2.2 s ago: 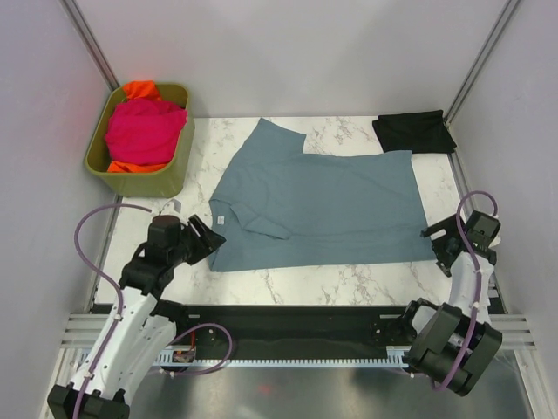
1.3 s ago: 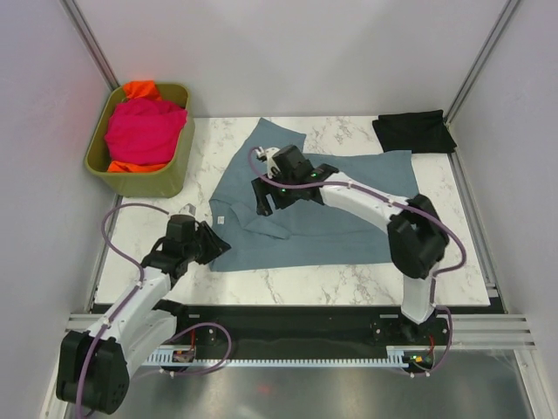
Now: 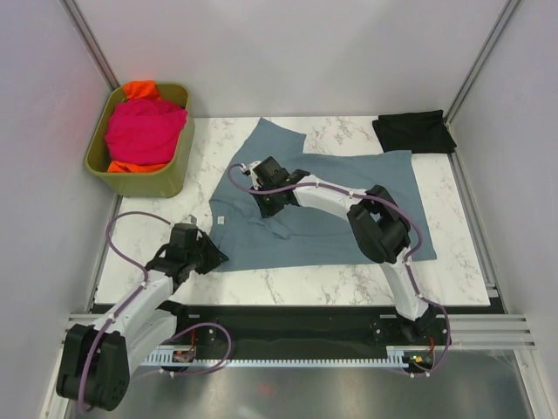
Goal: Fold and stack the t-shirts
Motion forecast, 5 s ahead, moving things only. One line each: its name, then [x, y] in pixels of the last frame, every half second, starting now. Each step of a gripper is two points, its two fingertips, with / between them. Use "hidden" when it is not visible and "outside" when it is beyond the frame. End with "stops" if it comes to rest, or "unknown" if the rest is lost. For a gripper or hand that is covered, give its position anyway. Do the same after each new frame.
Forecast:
robot's right gripper: [264, 215]/[265, 214] [270, 204]/[275, 201] [282, 194]/[284, 193] [267, 200]/[278, 195] [268, 206]/[278, 202] [273, 206]/[273, 205] [278, 193]/[280, 192] [278, 197]/[282, 196] [269, 205]/[282, 201] [275, 205]/[277, 204] [280, 196]/[281, 195]

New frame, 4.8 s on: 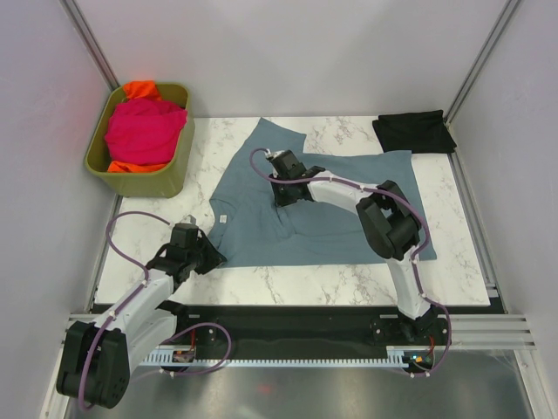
blue-grey t-shirt: [317, 204] [317, 204] [317, 204] [317, 204] [317, 204] [317, 205] [315, 212] [313, 220] stops
robot's left gripper: [221, 261]/[224, 259] [221, 260]/[224, 259] [215, 259]/[229, 250] [210, 261]/[225, 250] [217, 257]/[219, 256] [214, 248]/[214, 248] [212, 255]/[212, 255] [198, 271]/[211, 256] [216, 168]/[235, 159] [249, 113]/[266, 110] [253, 128]/[264, 122]
robot's right gripper: [277, 203]/[279, 203] [290, 194]/[290, 193] [299, 192]/[325, 187] [398, 235]/[418, 254] [419, 252]/[419, 252] [421, 250]/[421, 250] [420, 260]/[420, 260] [417, 249]/[430, 276] [417, 200]/[433, 224] [393, 189]/[414, 206] [390, 190]/[412, 206]

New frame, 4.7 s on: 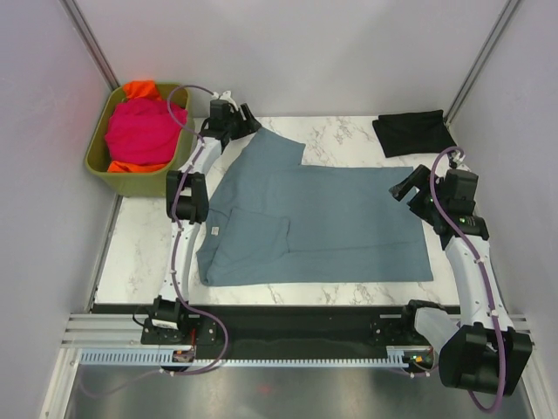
blue-grey t-shirt: [313, 220] [313, 220] [313, 220] [313, 219] [313, 218] [313, 221] [313, 221] [313, 221] [315, 226] [315, 233] [315, 240]
robot's left gripper: [249, 131]/[262, 126] [257, 132]/[266, 125] [265, 131]/[265, 131] [269, 131]/[269, 131] [265, 119]/[265, 119] [266, 135]/[266, 135] [265, 134]/[265, 134] [262, 133]/[262, 133] [250, 163]/[250, 163] [242, 210]/[242, 210] [236, 227]/[236, 227]
robot's right gripper: [391, 189]/[413, 206] [389, 191]/[411, 207] [388, 192]/[410, 208] [389, 188]/[410, 205] [410, 162]/[425, 176] [407, 158]/[419, 169] [409, 167]/[413, 171] [410, 169]/[410, 169] [413, 165]/[413, 165] [424, 190]/[424, 190] [421, 212]/[421, 212]

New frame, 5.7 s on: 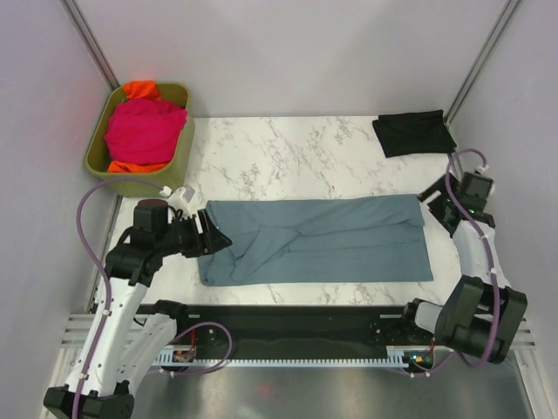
blue-grey t-shirt: [315, 240] [315, 240] [315, 240] [315, 240] [315, 240] [315, 239] [315, 237] [312, 237] [307, 212] [327, 189] [341, 183]
robot's left gripper: [215, 244]/[231, 241] [237, 226]/[244, 223] [241, 217]/[246, 214] [242, 215]/[247, 212] [242, 215]/[247, 212] [242, 210]/[246, 207] [235, 198]/[246, 193] [198, 200]/[212, 196] [177, 222]/[194, 218] [183, 222]/[200, 218] [220, 221]/[236, 219]
robot's right gripper: [417, 195]/[434, 214] [259, 214]/[277, 209] [257, 231]/[267, 227] [261, 234]/[271, 229] [268, 232]/[268, 232] [299, 257]/[305, 255] [287, 253]/[312, 242] [240, 247]/[261, 234] [214, 201]/[234, 196] [296, 120]/[315, 131] [285, 81]/[311, 87]

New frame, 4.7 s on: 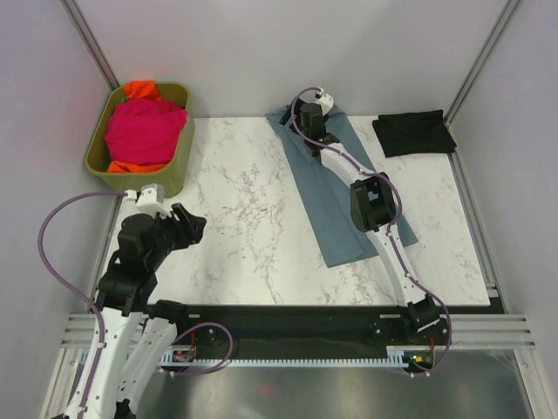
blue-grey t-shirt: [341, 183] [341, 183] [341, 183] [340, 183] [316, 194] [307, 199] [307, 199] [307, 199] [308, 200] [308, 184] [308, 170]
robot's left gripper: [188, 222]/[205, 218] [262, 234]/[279, 236] [319, 250]/[336, 252] [334, 262]/[334, 262] [268, 258]/[268, 258] [241, 279]/[263, 276] [247, 277]/[267, 274] [250, 275]/[263, 273] [265, 277]/[265, 277] [271, 232]/[271, 232] [273, 184]/[273, 184]
robot's right gripper: [283, 114]/[304, 123] [354, 54]/[385, 65] [375, 161]/[405, 170] [378, 165]/[408, 174] [351, 222]/[376, 229] [336, 265]/[358, 272] [342, 280]/[351, 283] [346, 283]/[346, 283] [349, 284]/[349, 284] [345, 238]/[345, 238] [346, 179]/[346, 179]

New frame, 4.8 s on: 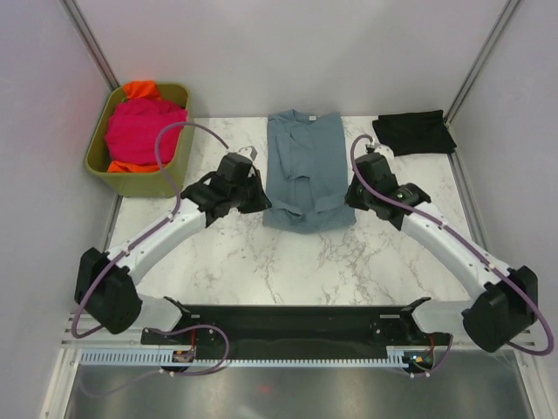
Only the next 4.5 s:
blue-grey t-shirt: [308, 172] [308, 168] [308, 166] [308, 166] [308, 166] [308, 166] [307, 182] [300, 197] [295, 197] [292, 193]
robot's left gripper: [270, 205]/[270, 205] [271, 167]/[271, 167] [256, 151]/[275, 142] [242, 190]/[261, 182] [254, 217]/[269, 210] [270, 218]/[272, 217] [270, 233]/[270, 233] [259, 227]/[259, 227] [254, 202]/[254, 202] [238, 156]/[258, 145]
robot's right gripper: [347, 197]/[347, 197] [343, 169]/[343, 169] [340, 142]/[360, 150] [347, 198]/[367, 207] [339, 213]/[352, 219] [344, 216]/[346, 217] [350, 234]/[350, 234] [358, 217]/[358, 217] [350, 187]/[350, 187] [319, 132]/[339, 140]

